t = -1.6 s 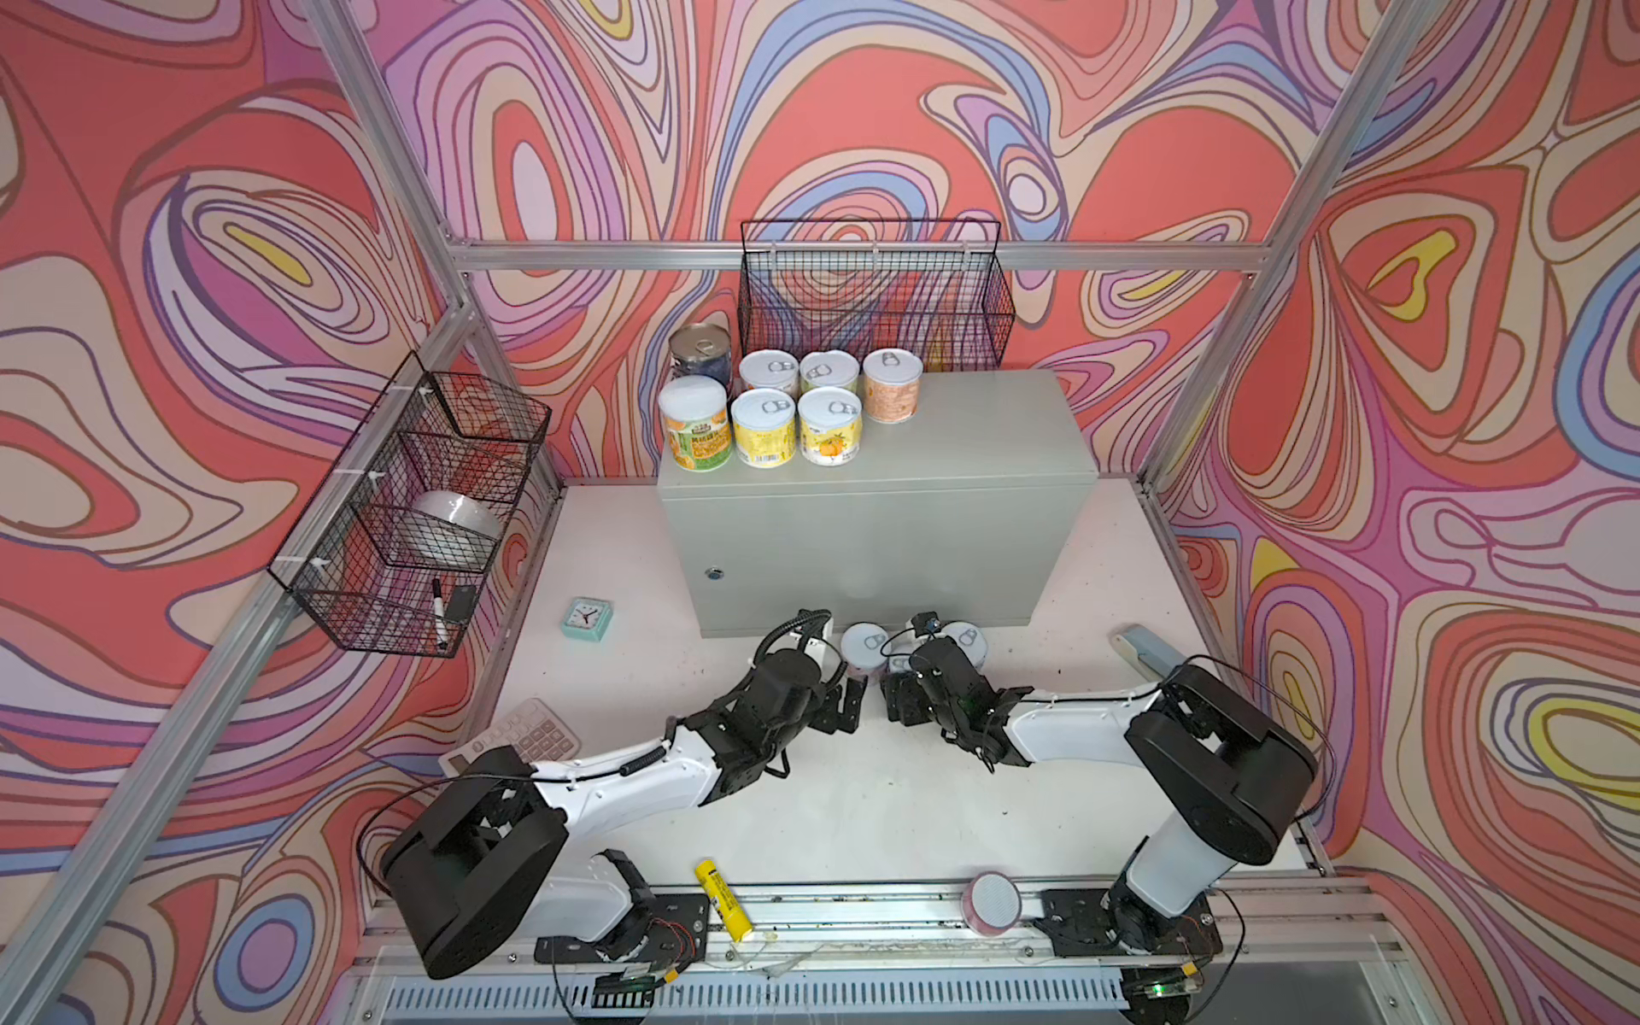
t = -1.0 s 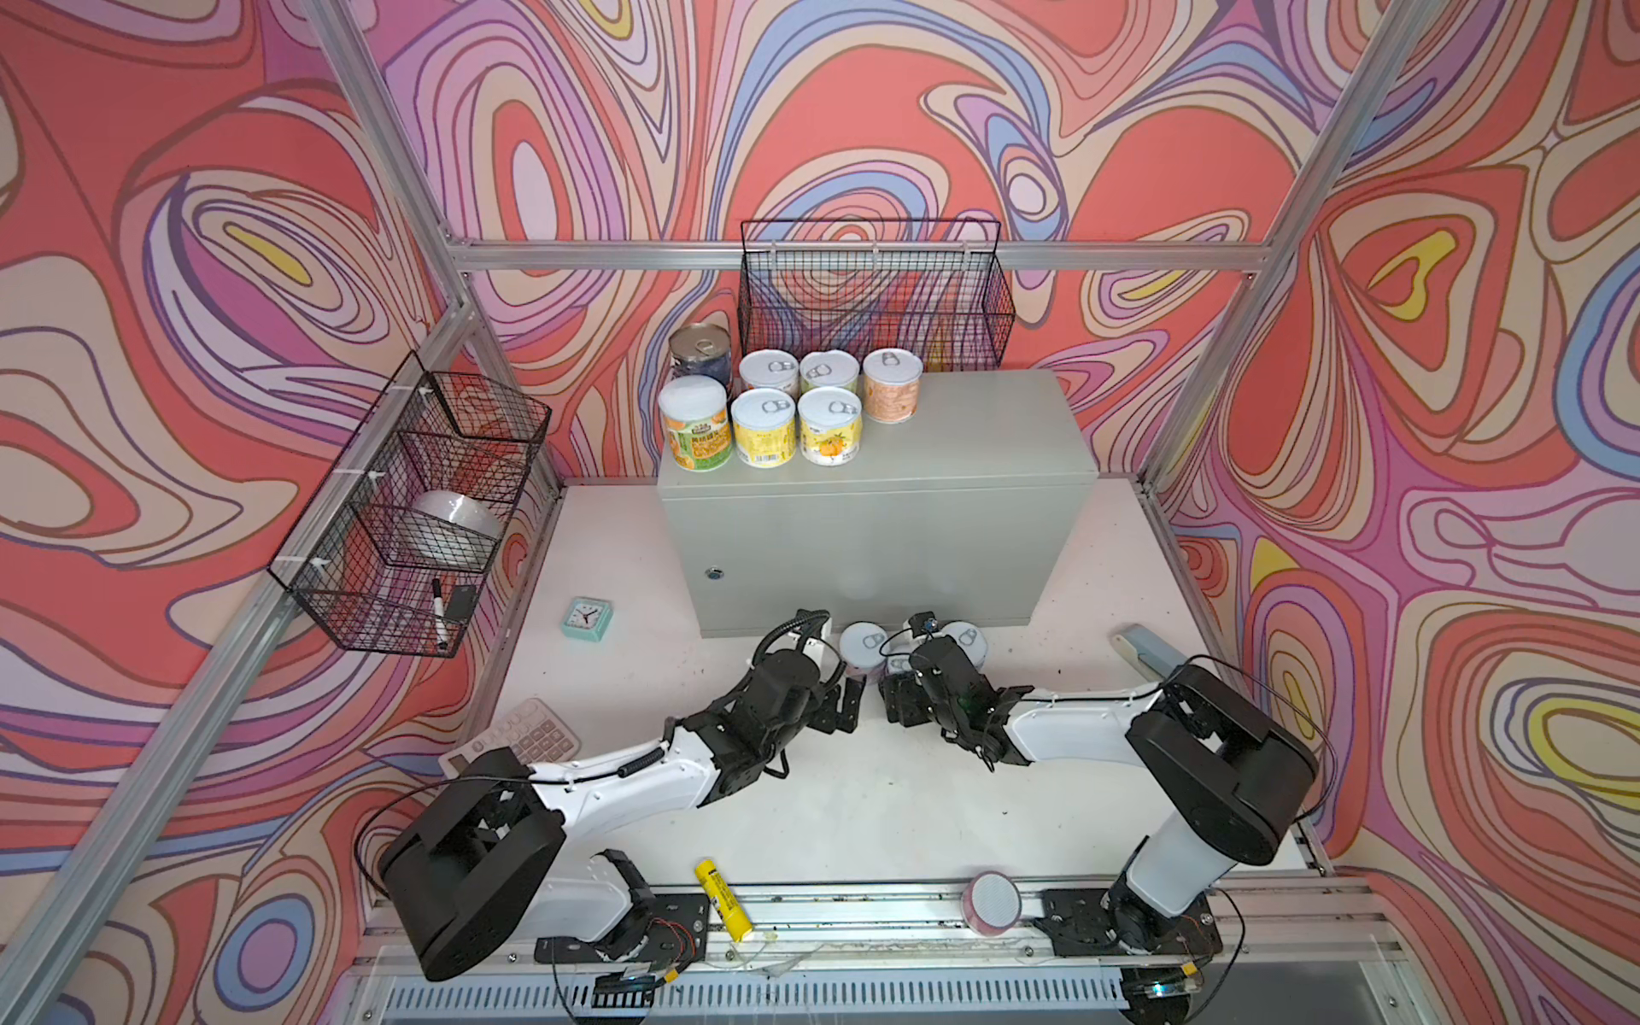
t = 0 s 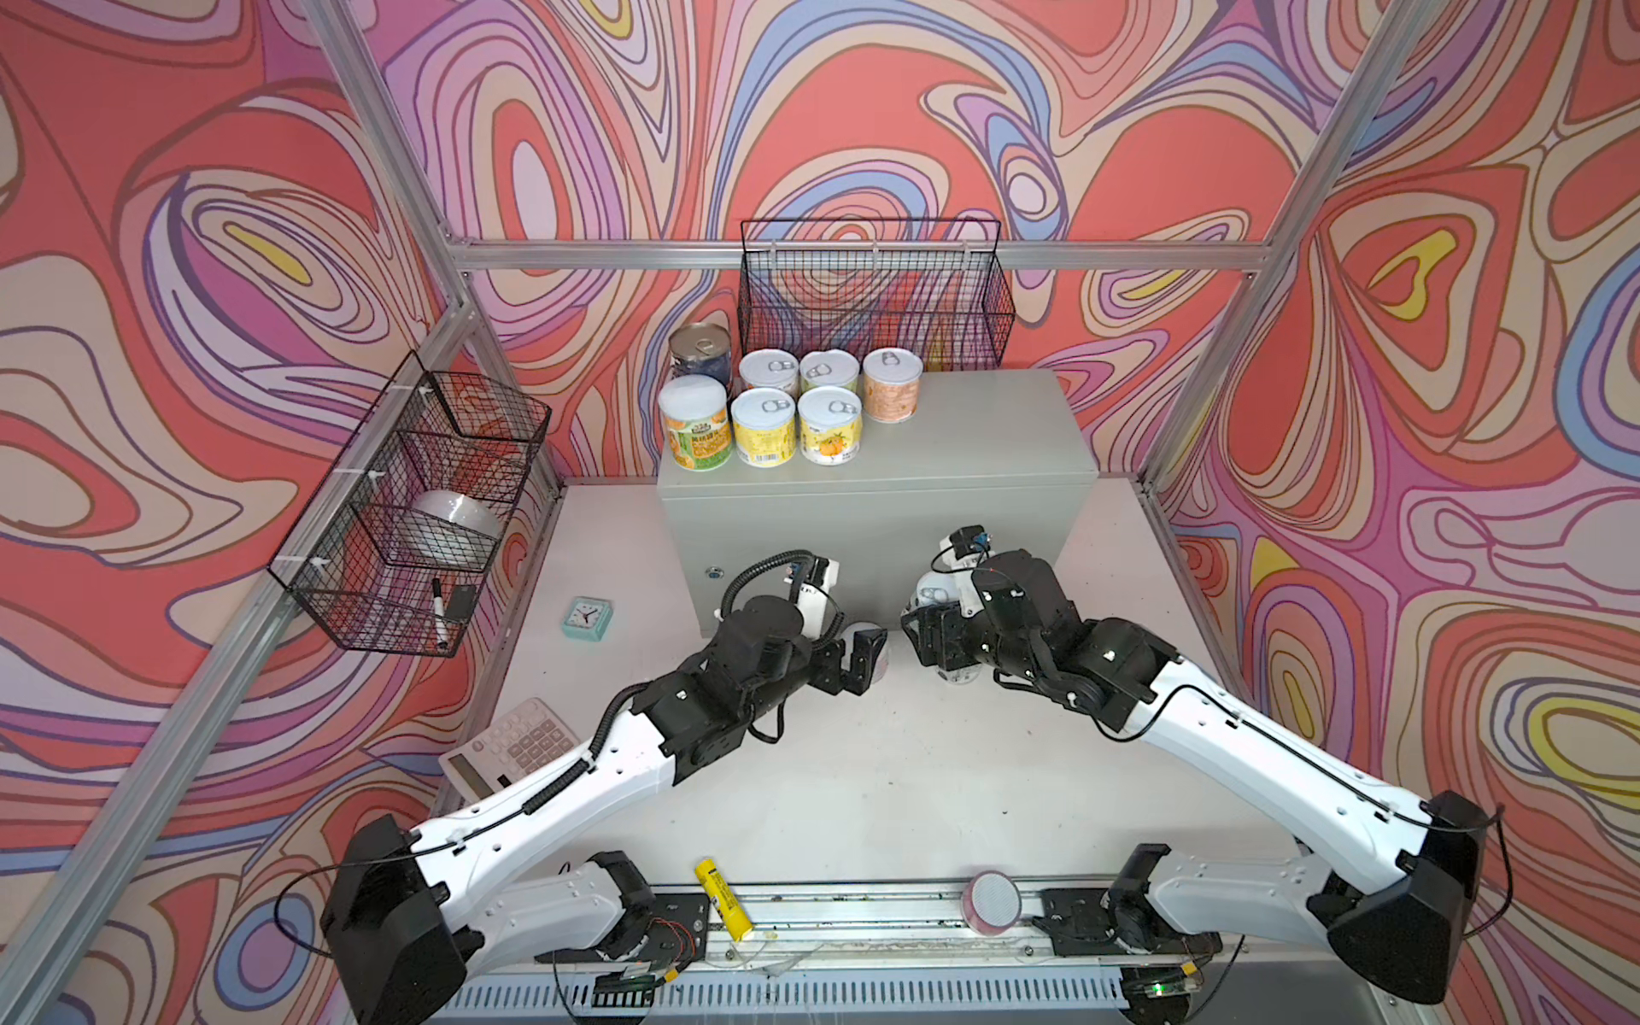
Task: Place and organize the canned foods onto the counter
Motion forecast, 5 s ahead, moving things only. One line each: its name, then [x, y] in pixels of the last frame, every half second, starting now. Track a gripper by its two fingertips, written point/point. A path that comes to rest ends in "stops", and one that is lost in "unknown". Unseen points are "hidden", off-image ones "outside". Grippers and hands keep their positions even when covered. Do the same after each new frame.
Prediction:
light blue can: [940, 618] [942, 559] [944, 500] [944, 450] [934, 435] [929, 433] [929, 434] [930, 436] [930, 436] [928, 434] [918, 429]
robot's left gripper: [820, 610]/[884, 634] [795, 603]/[859, 624] [790, 615]/[852, 634] [789, 620]/[851, 638] [788, 615]/[850, 631] [786, 615]/[847, 631] [785, 615]/[846, 630] [789, 616]/[850, 631] [795, 613]/[855, 630] [790, 585]/[852, 607] [785, 586]/[848, 608]
robot's right gripper: [904, 621]/[953, 610] [915, 513]/[975, 499] [914, 483]/[972, 467] [923, 467]/[979, 454] [908, 450]/[962, 439] [901, 446]/[954, 435] [889, 435]/[954, 423] [919, 399]/[990, 388] [970, 433]/[1046, 427] [976, 441]/[1049, 437] [949, 440]/[1016, 436]

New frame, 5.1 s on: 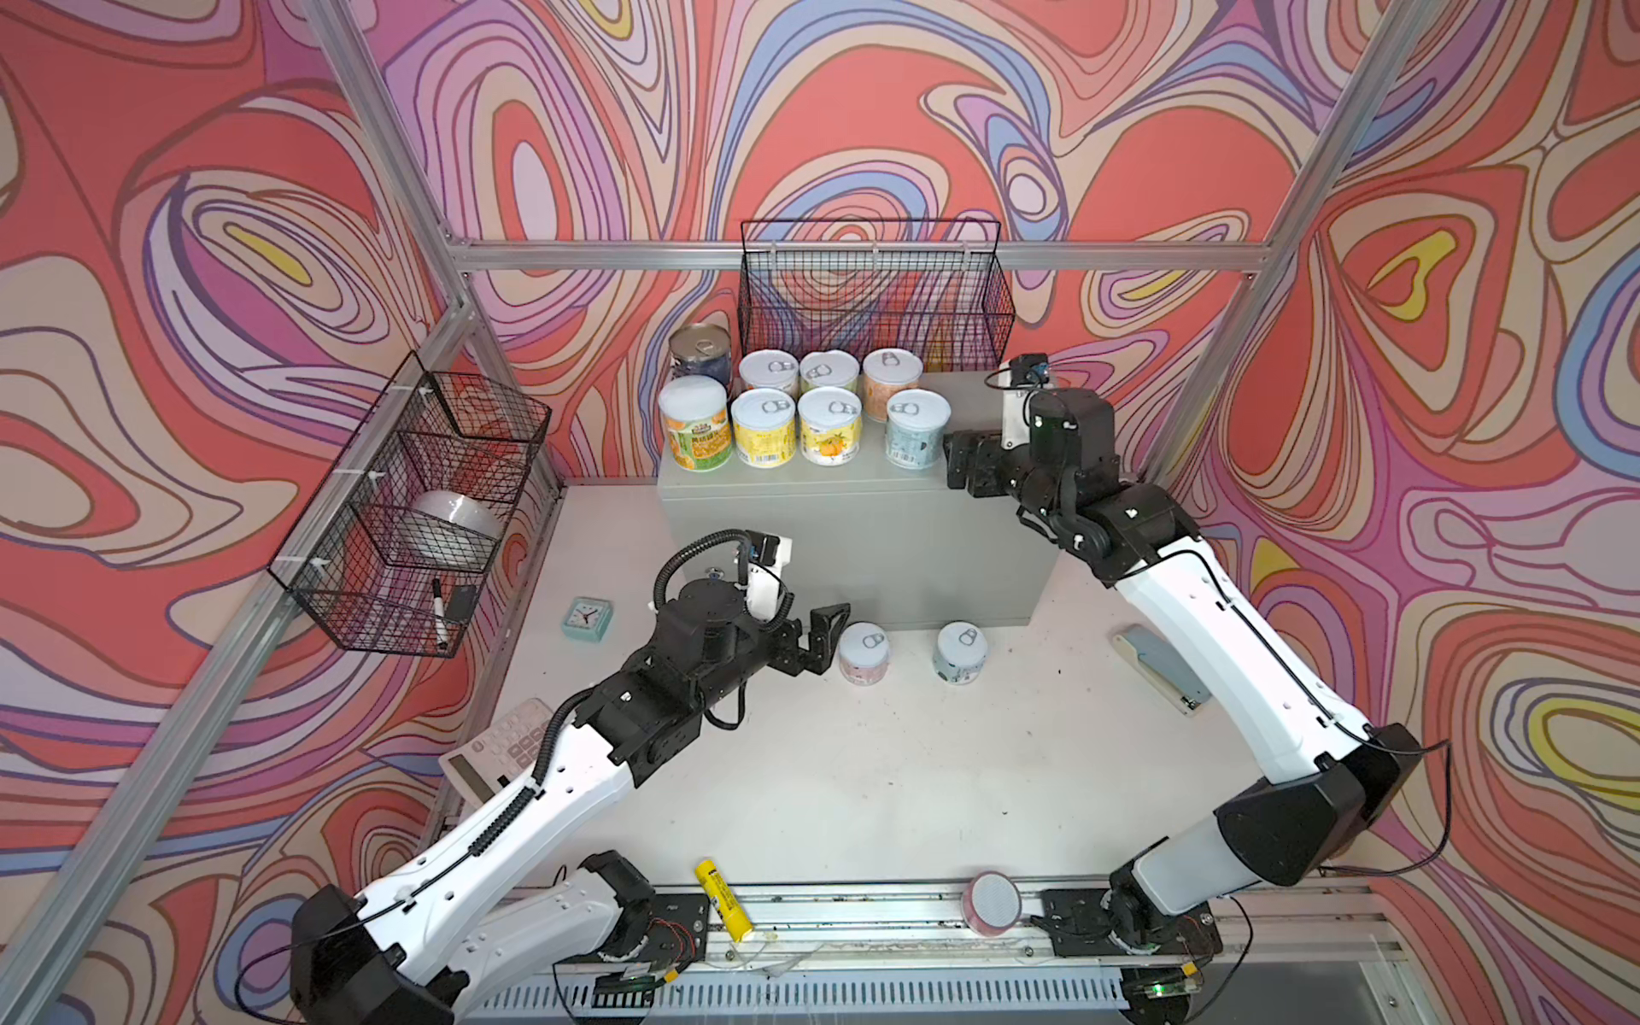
robot's left gripper: [784, 587]/[847, 609] [781, 594]/[843, 615] [781, 596]/[844, 616] [784, 598]/[846, 618] [791, 600]/[852, 620] [781, 624]/[843, 643] [785, 633]/[845, 650] stops
robot's right gripper: [945, 440]/[1011, 435] [929, 440]/[993, 436] [921, 442]/[981, 436] [908, 444]/[964, 437] [947, 439]/[1010, 435] [987, 514]/[1051, 502] [953, 641]/[1013, 637] [942, 665]/[999, 665] [928, 667]/[984, 666] [921, 659]/[975, 656] [922, 653]/[973, 651]

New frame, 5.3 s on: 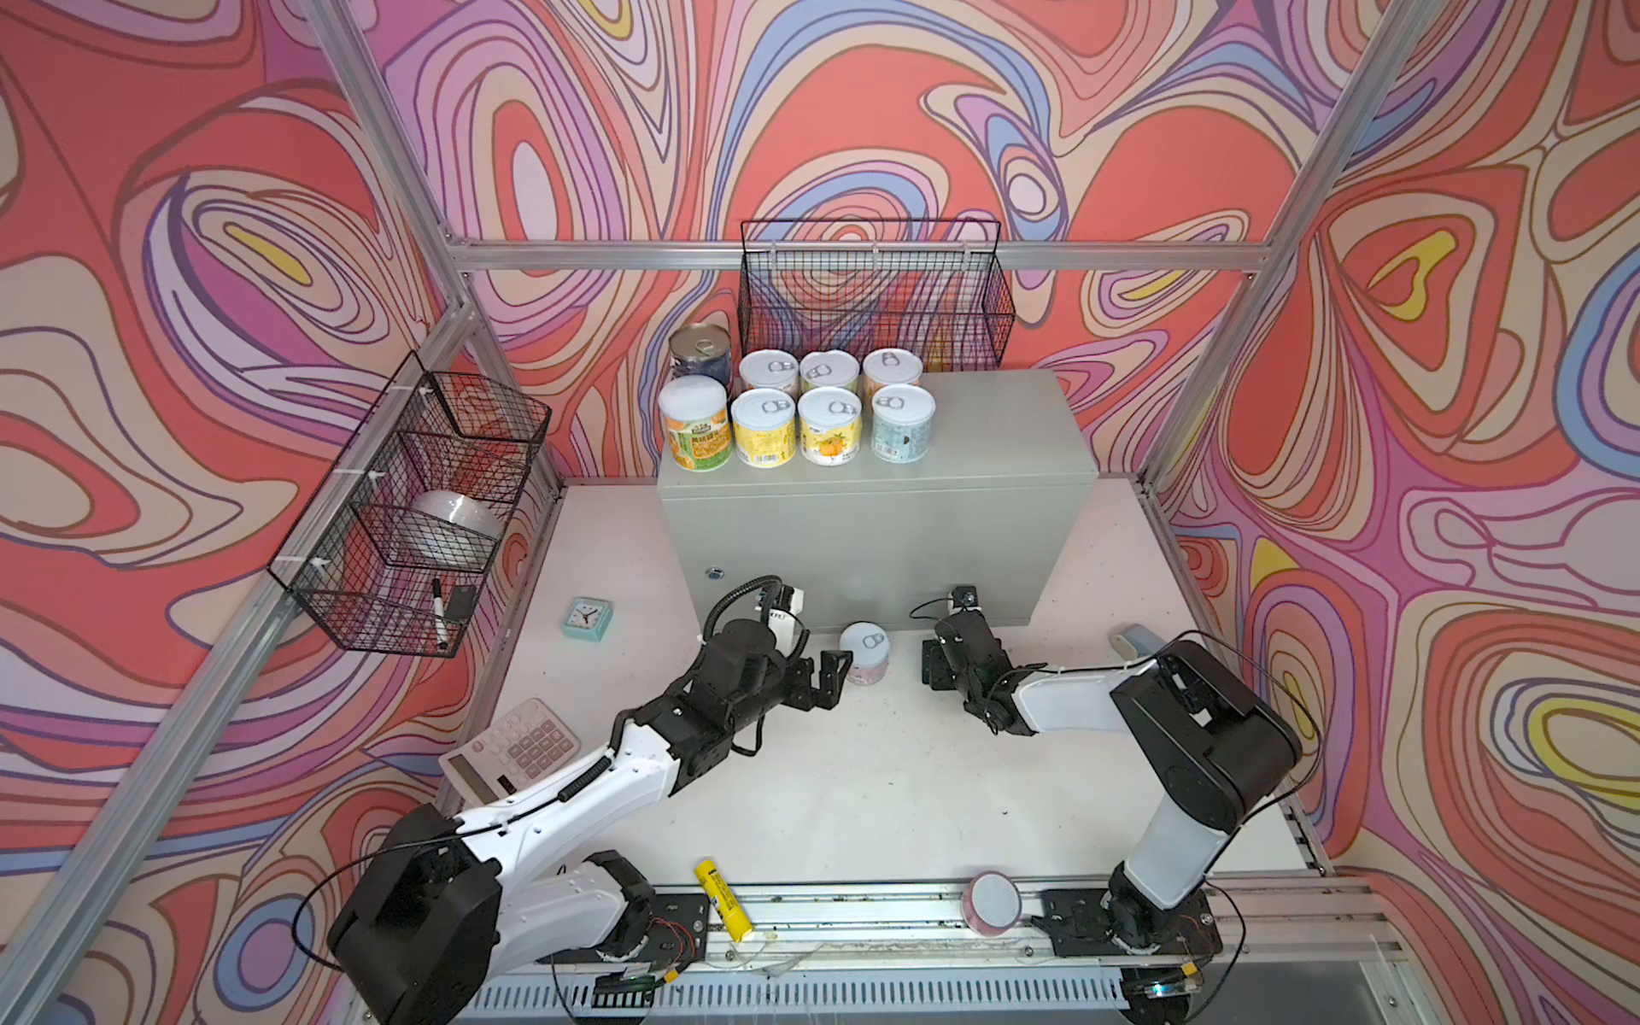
light blue can: hidden hidden [994, 582] [1025, 438] [987, 413] stops
robot's left gripper: [793, 642]/[850, 656] [796, 643]/[852, 658] [797, 627]/[855, 643] [807, 610]/[866, 627] [809, 602]/[870, 625] [809, 604]/[870, 627] [810, 605]/[871, 628] [811, 606]/[872, 629] [815, 537]/[880, 562] [829, 509]/[895, 539] [817, 534]/[881, 564]
robot's right gripper: [927, 649]/[969, 648] [921, 664]/[964, 660] [958, 584]/[1009, 581] [990, 444]/[1050, 441] [960, 419]/[1015, 414] [962, 424]/[1016, 420] [958, 423]/[1011, 418] [950, 418]/[1002, 414] [941, 410]/[1007, 406] [990, 369]/[1050, 367] [1004, 414]/[1021, 412]

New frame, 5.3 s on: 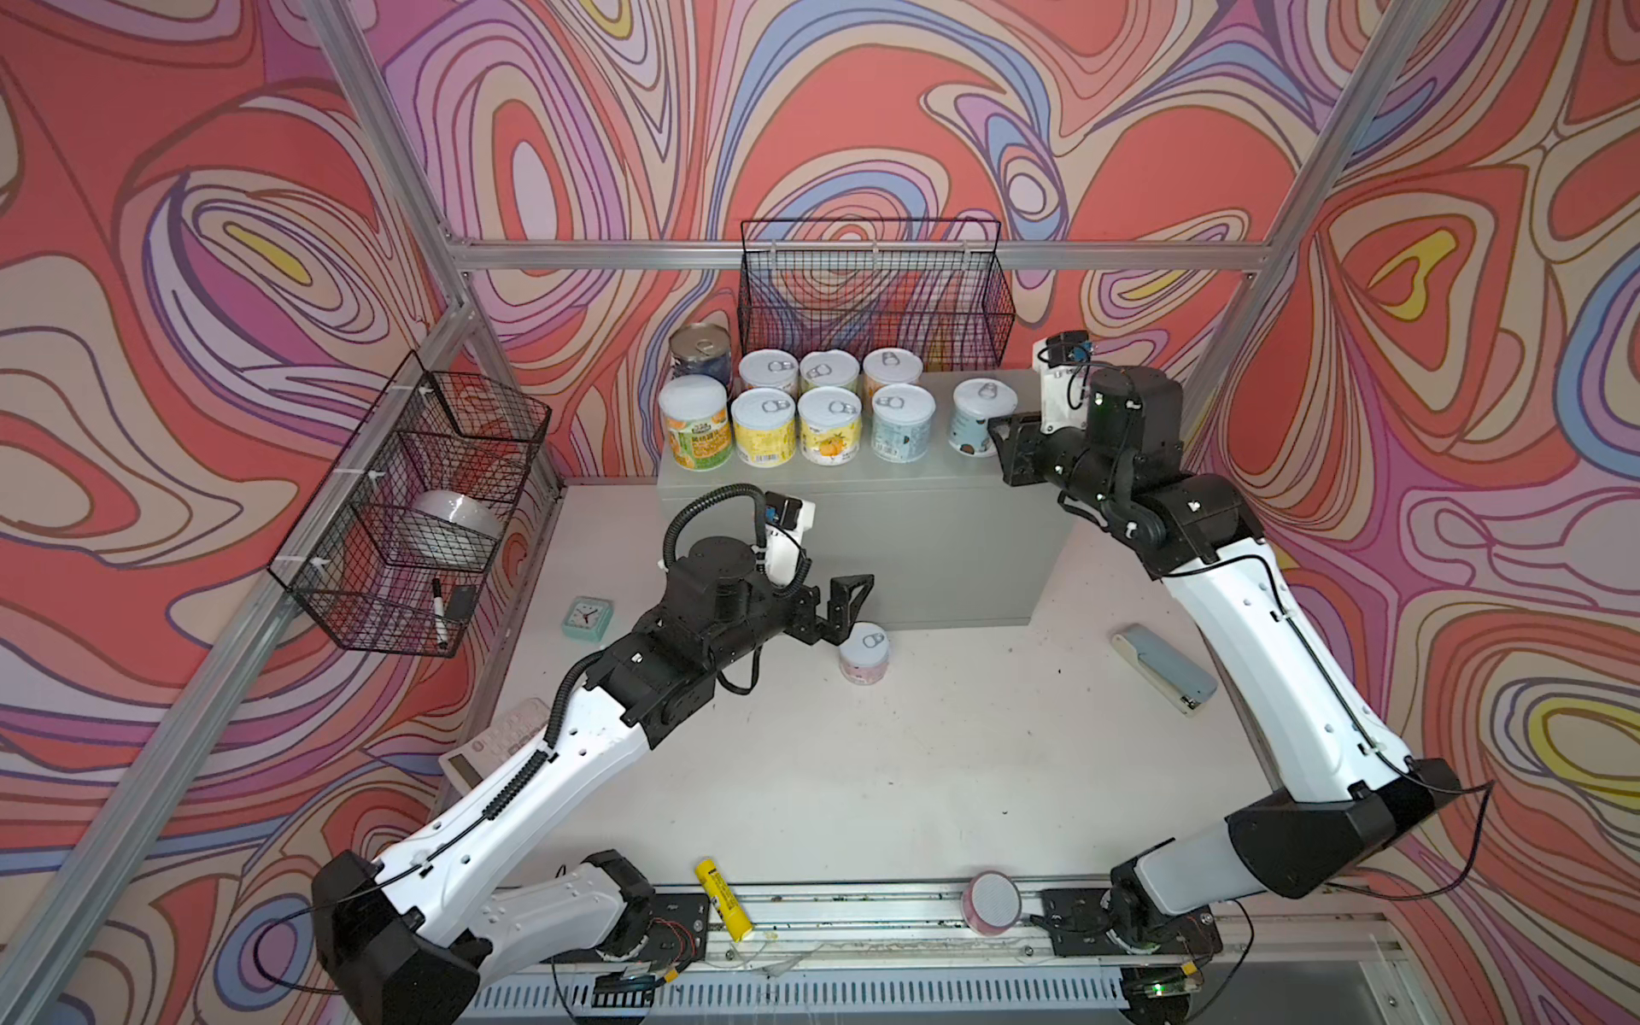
light blue can: [981, 415] [979, 414] [972, 406] [962, 393] stops
robot's left gripper: [809, 555]/[872, 581] [808, 562]/[870, 586] [804, 564]/[865, 587] [800, 562]/[861, 584] [793, 568]/[854, 587] [791, 577]/[851, 596] [790, 584]/[848, 602] [784, 589]/[844, 606] [767, 613]/[828, 628] [754, 626]/[815, 639] [756, 648]/[815, 655]
robot's right gripper: [991, 423]/[1013, 421] [989, 437]/[1009, 435] [970, 431]/[989, 429] [956, 416]/[973, 414] [951, 404]/[968, 403] [954, 418]/[970, 418] [929, 428]/[945, 426] [936, 456]/[967, 452] [916, 580]/[960, 559] [901, 676]/[946, 655] [874, 686]/[925, 667]

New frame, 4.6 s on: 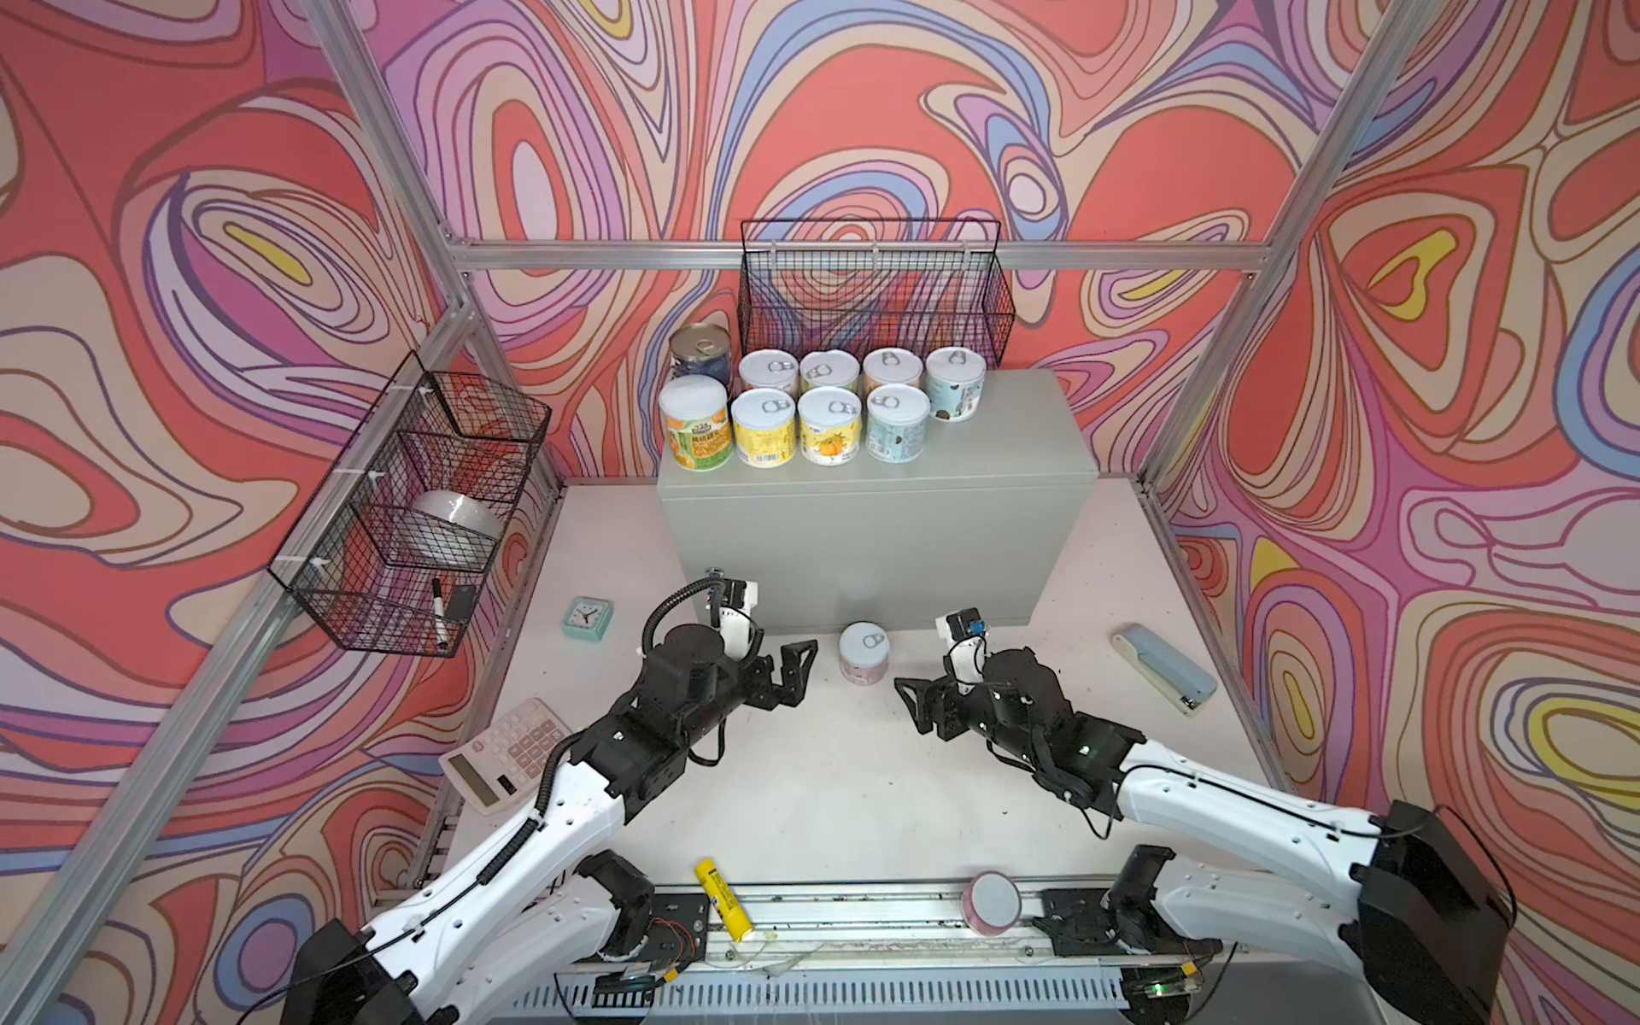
pink can: [864, 653] [864, 653] [865, 651] [867, 648] [869, 645] [871, 644] [881, 646] [887, 632] [925, 568] [982, 487] [997, 445]
robot's left gripper: [753, 632]/[814, 645] [758, 652]/[815, 657] [757, 657]/[813, 661] [757, 657]/[814, 661] [758, 661]/[815, 665] [761, 660]/[818, 664] [764, 651]/[821, 656] [761, 644]/[818, 650] [777, 635]/[832, 644] [786, 627]/[840, 640] [790, 626]/[844, 639]
robot's right gripper: [896, 682]/[941, 662] [871, 683]/[922, 666] [848, 672]/[899, 660] [838, 653]/[890, 642] [845, 649]/[896, 641] [843, 641]/[896, 634] [856, 643]/[895, 637] [867, 648]/[908, 638] [880, 583]/[928, 569] [979, 470]/[1034, 466] [974, 445]/[1026, 443]

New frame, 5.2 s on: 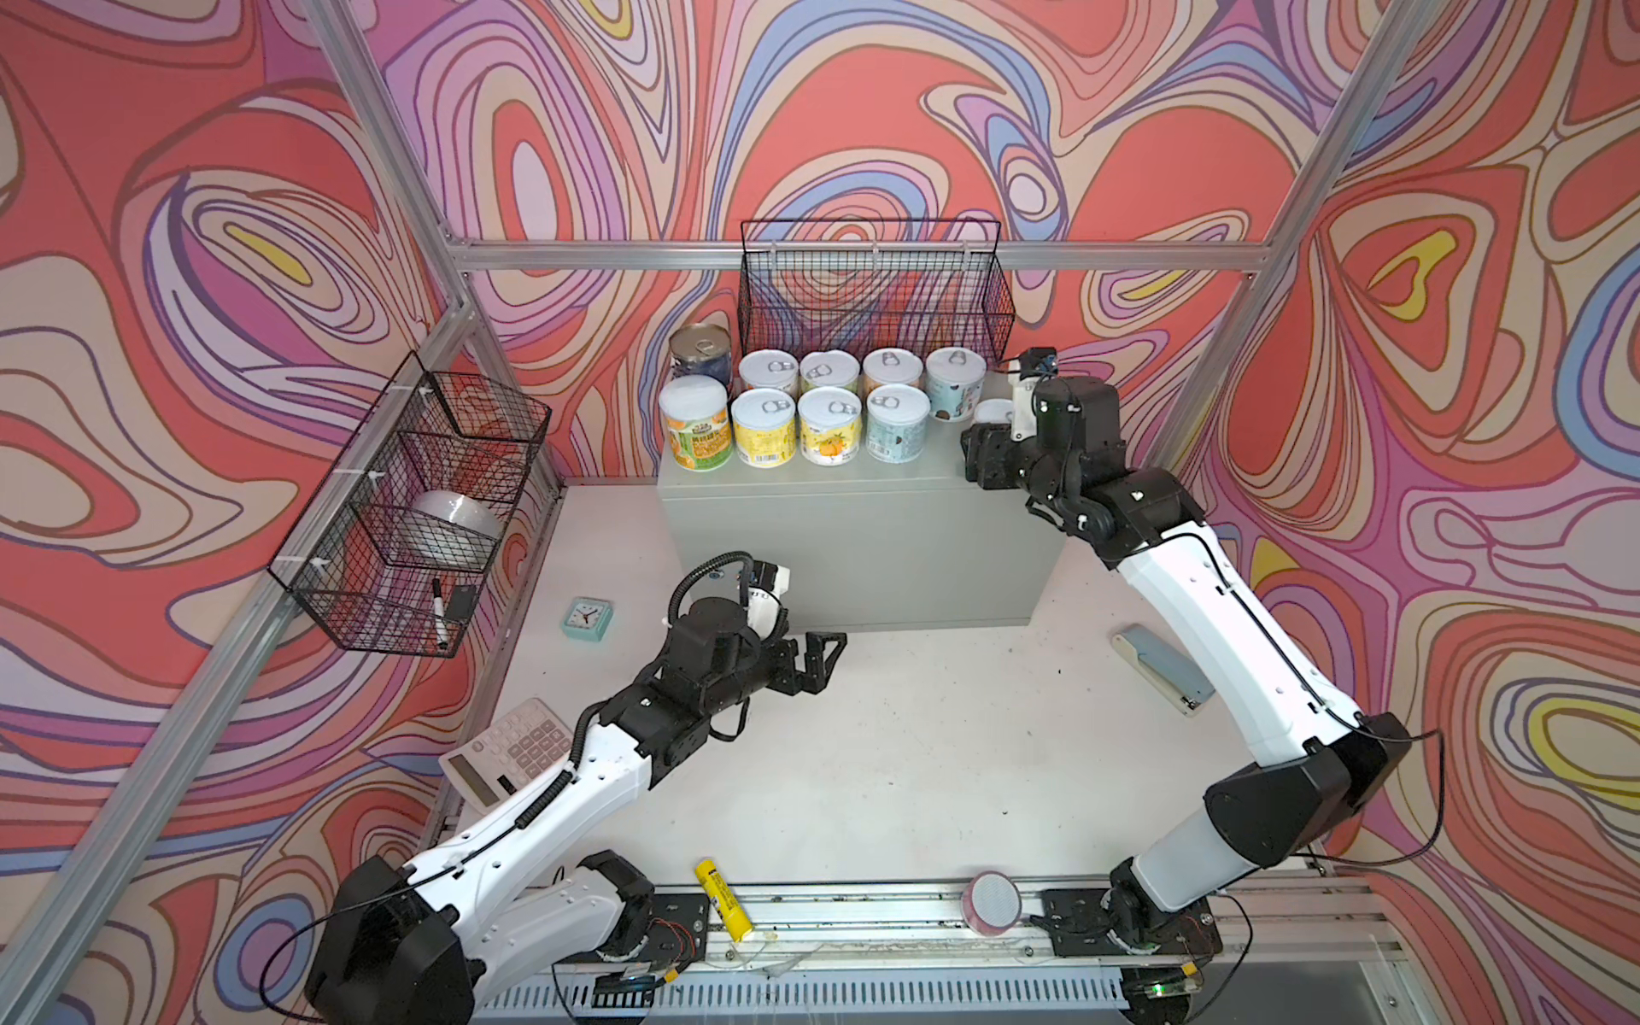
robot's right gripper: [965, 436]/[1016, 434] [958, 425]/[1008, 423] [955, 423]/[1016, 420] [980, 393]/[1049, 392] [1035, 405]/[1113, 407] [1074, 425]/[1148, 433] [1040, 427]/[1106, 432] [1022, 425]/[1084, 429] [1009, 426]/[1065, 430] [995, 424]/[1050, 427] [1012, 424]/[1077, 428]

